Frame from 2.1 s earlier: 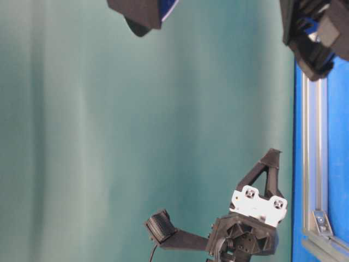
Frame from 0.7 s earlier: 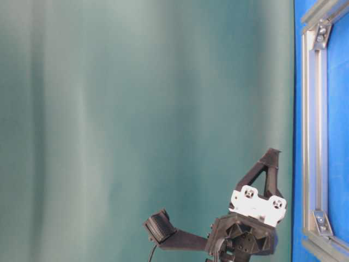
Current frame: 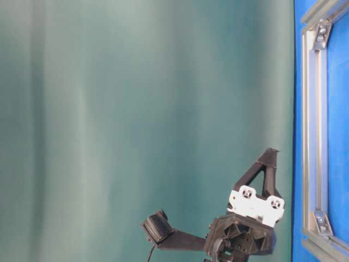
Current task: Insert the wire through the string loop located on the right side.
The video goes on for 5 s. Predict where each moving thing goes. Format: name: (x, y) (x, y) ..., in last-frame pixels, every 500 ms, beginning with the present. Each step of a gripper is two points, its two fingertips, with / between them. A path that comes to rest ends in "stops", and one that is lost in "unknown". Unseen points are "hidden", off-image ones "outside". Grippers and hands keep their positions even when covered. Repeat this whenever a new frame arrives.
left gripper: (274, 150)/(273, 148) (274, 149)/(273, 148) (274, 149)/(273, 148) (274, 149)/(273, 148) (274, 149)/(273, 148) (274, 149)/(273, 148) (274, 149)/(273, 148) (274, 149)/(273, 148) (275, 148)/(274, 148) (277, 146)/(276, 146) (306, 134)/(304, 133)

